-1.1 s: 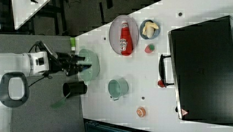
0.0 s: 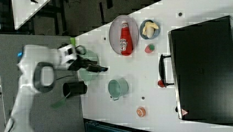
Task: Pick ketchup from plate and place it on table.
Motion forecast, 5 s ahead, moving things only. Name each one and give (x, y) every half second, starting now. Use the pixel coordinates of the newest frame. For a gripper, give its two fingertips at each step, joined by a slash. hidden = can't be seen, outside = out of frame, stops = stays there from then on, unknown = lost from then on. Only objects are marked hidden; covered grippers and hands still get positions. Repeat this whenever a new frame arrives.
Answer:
red ketchup bottle: (126, 39) (126, 39) (126, 39) (126, 39) (126, 39) (126, 38) (124, 39) (119, 42) (110, 47) (102, 53) (124, 67)
black robot gripper: (98, 63)/(108, 69) (107, 57)/(114, 61) (117, 51)/(121, 53) (124, 43)/(128, 44) (123, 43)/(130, 44) (123, 43)/(132, 44) (120, 44)/(131, 45) (115, 47)/(126, 48) (105, 54)/(117, 55) (97, 62)/(109, 63) (119, 74)/(131, 76)

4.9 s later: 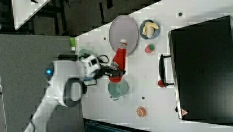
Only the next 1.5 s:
red ketchup bottle: (118, 63) (133, 71) (138, 72) (143, 72)
black robot gripper: (113, 71)/(125, 73) (123, 74)/(135, 78) (122, 70)/(134, 74) (121, 65)/(132, 70)

